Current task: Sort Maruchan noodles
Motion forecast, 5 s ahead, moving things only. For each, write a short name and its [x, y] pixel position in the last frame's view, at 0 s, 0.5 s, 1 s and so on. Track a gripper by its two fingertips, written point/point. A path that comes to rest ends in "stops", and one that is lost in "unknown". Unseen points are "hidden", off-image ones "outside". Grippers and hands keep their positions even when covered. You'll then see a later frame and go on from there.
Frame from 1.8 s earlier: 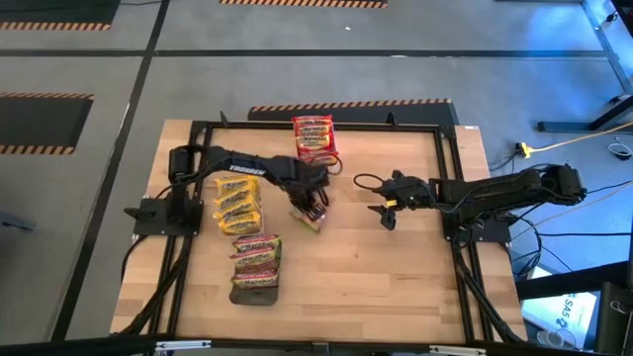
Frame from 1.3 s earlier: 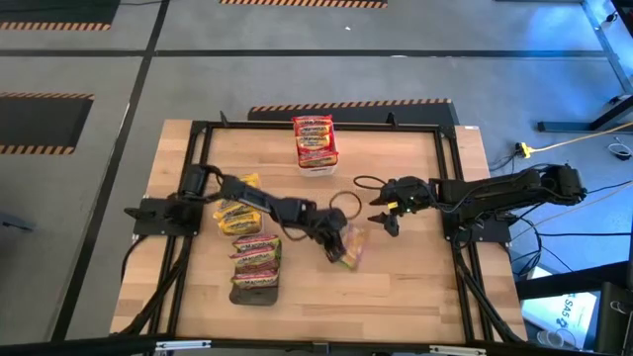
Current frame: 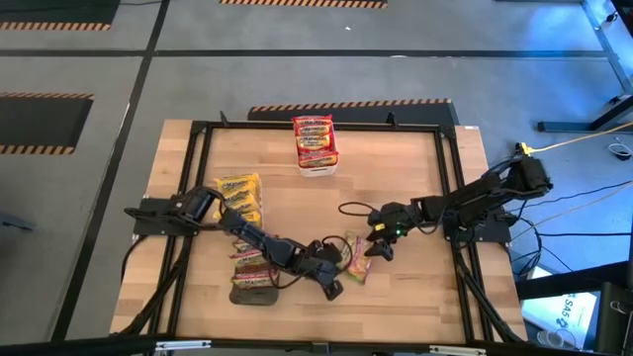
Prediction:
pink noodle packet: [356, 258] [358, 256] [361, 261] [369, 268] [371, 269] [372, 270] [370, 267] [363, 267] [347, 271] [278, 291] [253, 288]
robot's left gripper: [341, 272]/[341, 273] [343, 262]/[344, 262] [344, 261]/[344, 261] [350, 268]/[350, 268] [363, 263]/[364, 270] [365, 260]/[368, 274] [365, 259]/[368, 272] [366, 261]/[367, 268] [343, 266]/[344, 274] [275, 283]/[275, 292] [247, 283]/[247, 293]
robot's right gripper: [364, 255]/[365, 243] [361, 258]/[362, 247] [359, 265]/[358, 258] [369, 277]/[367, 273] [374, 279]/[373, 273] [372, 280]/[370, 274] [366, 272]/[365, 267] [366, 273]/[364, 264] [398, 296]/[390, 282] [389, 286]/[384, 271] [386, 280]/[382, 265]

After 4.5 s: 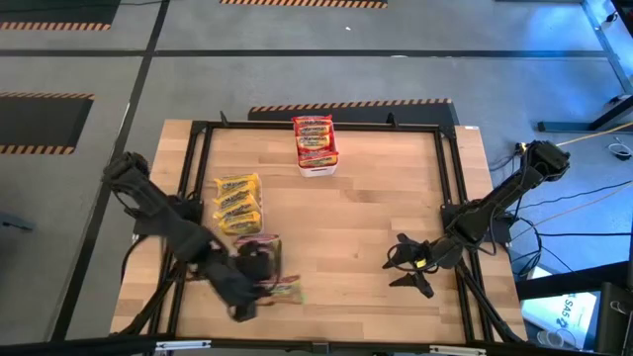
pink noodle packet: [278, 291] [253, 288] [258, 291] [261, 293] [260, 294] [259, 298] [258, 300] [257, 301] [238, 308] [218, 310] [211, 310]
gray bin of pink noodle packets: [255, 271] [255, 271] [258, 270] [260, 269] [259, 269] [258, 271] [257, 273] [253, 274] [236, 280] [221, 283] [216, 284]
robot's left gripper: [275, 283]/[275, 292] [247, 283]/[247, 293] [259, 285]/[260, 295] [261, 289]/[262, 298] [258, 289]/[260, 302] [263, 283]/[265, 297] [323, 275]/[324, 288] [293, 265]/[296, 276] [273, 277]/[274, 289] [251, 283]/[253, 296] [290, 253]/[291, 266]

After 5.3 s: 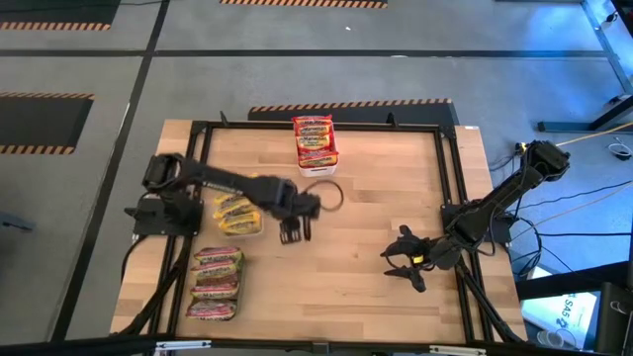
white bin of yellow noodle packets: [239, 206] [230, 209] [220, 212] stops
robot's left gripper: [294, 214]/[295, 226] [265, 205]/[268, 215] [245, 212]/[247, 222] [278, 219]/[280, 230] [293, 215]/[292, 227] [287, 203]/[287, 215] [269, 192]/[268, 204] [257, 188]/[257, 199] [255, 185]/[255, 194] [255, 194]/[255, 195] [252, 193]/[252, 193]
robot's right gripper: [384, 274]/[382, 258] [384, 271]/[382, 256] [385, 271]/[383, 255] [384, 271]/[382, 256] [373, 246]/[373, 234] [374, 209]/[374, 208] [384, 198]/[384, 197] [390, 193]/[390, 192] [392, 187]/[392, 187] [393, 194]/[392, 194] [396, 192]/[396, 191]

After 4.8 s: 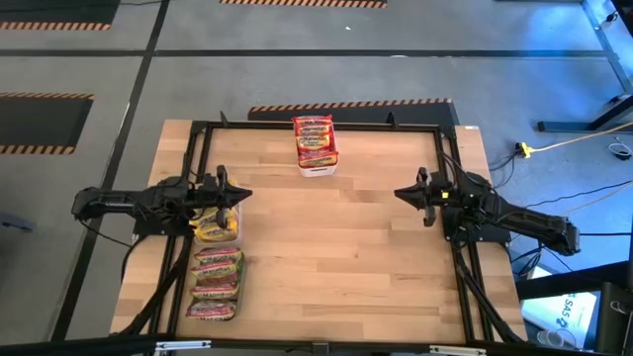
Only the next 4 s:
robot's right gripper: [395, 195]/[395, 194] [397, 183]/[397, 182] [396, 187]/[396, 186] [396, 189]/[396, 188] [397, 182]/[397, 181] [397, 185]/[397, 185] [396, 200]/[396, 200] stops

